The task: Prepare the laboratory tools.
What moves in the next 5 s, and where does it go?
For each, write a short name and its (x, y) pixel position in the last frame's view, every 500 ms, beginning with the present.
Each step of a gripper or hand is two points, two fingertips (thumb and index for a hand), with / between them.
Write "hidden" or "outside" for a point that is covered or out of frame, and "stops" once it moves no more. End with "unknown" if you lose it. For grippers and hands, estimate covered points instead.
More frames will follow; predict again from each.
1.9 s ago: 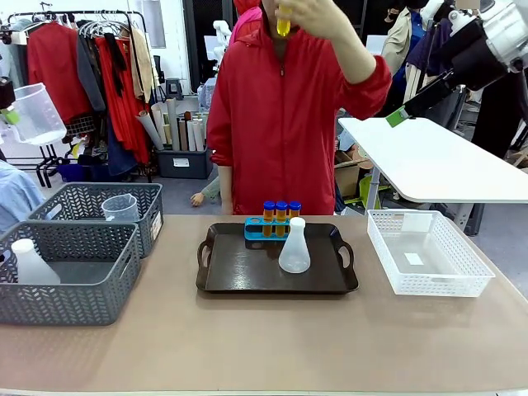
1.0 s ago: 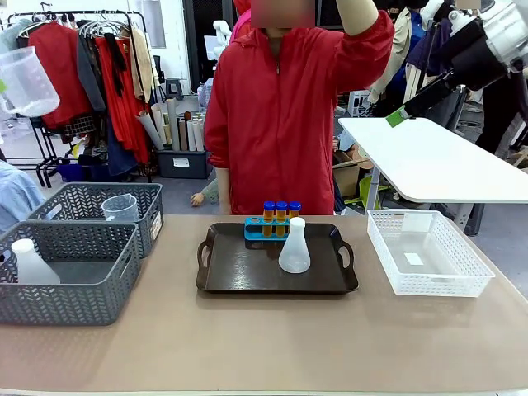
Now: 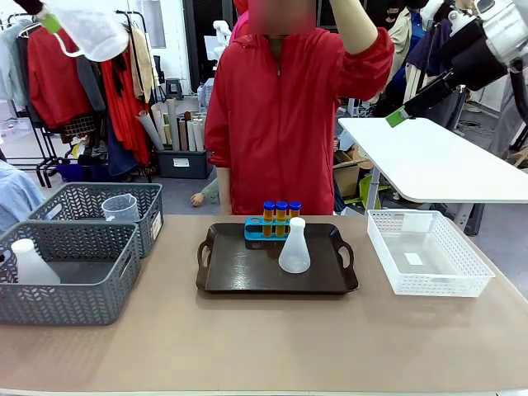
clear plastic measuring jug: (92, 29) (123, 48) (153, 66) (169, 77) (186, 88) (202, 99) (224, 127) (243, 161) (245, 174) (248, 193) (252, 217)
blue-capped test tube of amber liquid: hidden hidden (257, 149) (256, 173) (256, 192) (255, 212) (255, 219) stops
hand on the left: (231, 222)/(228, 232) (231, 222)/(228, 232) (232, 222)/(228, 232) (229, 222)/(226, 232) (224, 223)/(221, 233) (220, 224)/(216, 234) (216, 225)/(212, 235) (215, 225)/(211, 235) outside outside outside
hand on the right: outside outside (263, 134)/(257, 130) (270, 151)/(267, 149) (284, 162)/(289, 162) (297, 172)/(312, 176) (311, 189)/(326, 194) (315, 207)/(325, 214) outside outside outside
robot's left gripper: (60, 31)/(59, 28) (103, 49)/(103, 46) (128, 78)/(129, 75) (128, 80)/(130, 77) (129, 80)/(130, 77) (150, 89)/(151, 85) (202, 128)/(204, 124) (215, 162)/(217, 157) (219, 179)/(221, 175) (220, 181)/(222, 176) (228, 215)/(229, 211)

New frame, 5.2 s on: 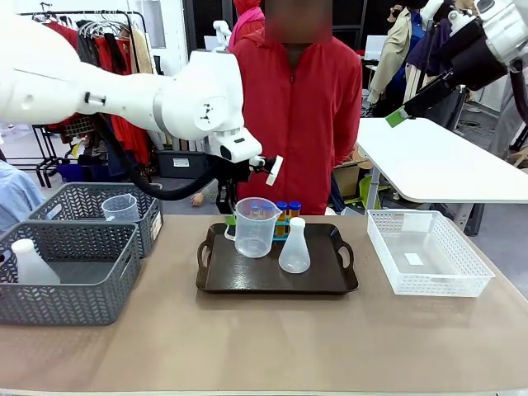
clear plastic measuring jug: (254, 227) (259, 230) (253, 236) (245, 241) (243, 245) stops
robot's left gripper: (232, 223)/(234, 220) (242, 228)/(243, 225) (231, 233)/(231, 230) (226, 241)/(226, 238) (225, 243)/(225, 240) (223, 246)/(225, 235) (220, 242)/(222, 224) (219, 239)/(221, 220) (220, 240)/(222, 222) (219, 239)/(220, 221) (194, 211)/(194, 196)

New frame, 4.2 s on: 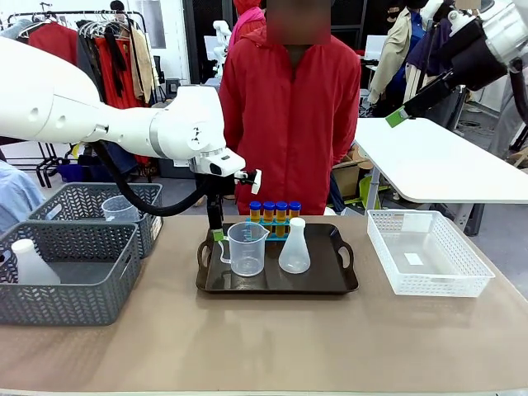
robot's left gripper: (220, 240)/(222, 222) (211, 231)/(211, 214) (185, 194)/(186, 181) (171, 155)/(176, 143) (164, 130)/(168, 115) (170, 123)/(175, 107) (164, 121)/(169, 106) stops

